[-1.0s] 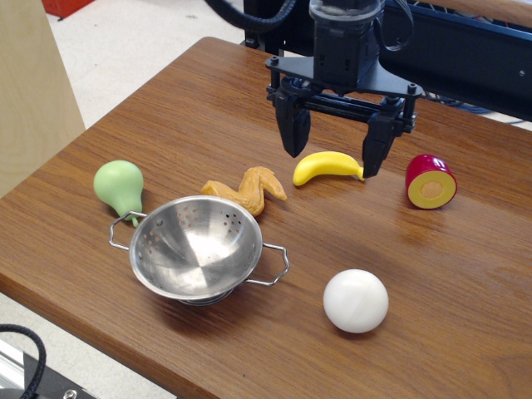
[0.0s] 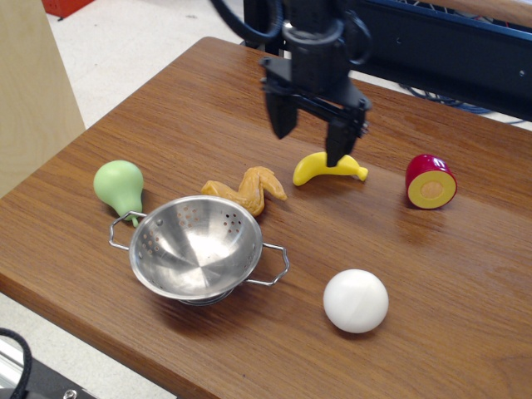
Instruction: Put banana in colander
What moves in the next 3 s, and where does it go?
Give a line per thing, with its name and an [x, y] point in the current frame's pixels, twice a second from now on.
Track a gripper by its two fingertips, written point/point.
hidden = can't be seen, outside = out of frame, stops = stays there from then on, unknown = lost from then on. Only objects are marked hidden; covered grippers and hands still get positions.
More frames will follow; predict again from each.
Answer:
yellow toy banana: [328, 166] [329, 166] [330, 165] [316, 153] [294, 147] [207, 203] [183, 229]
black robot gripper: [281, 137]/[332, 165] [300, 141]/[340, 174] [313, 157]/[345, 189] [307, 145]/[330, 162] [291, 138]/[311, 147] [211, 187]/[228, 202] [188, 213]/[205, 229]

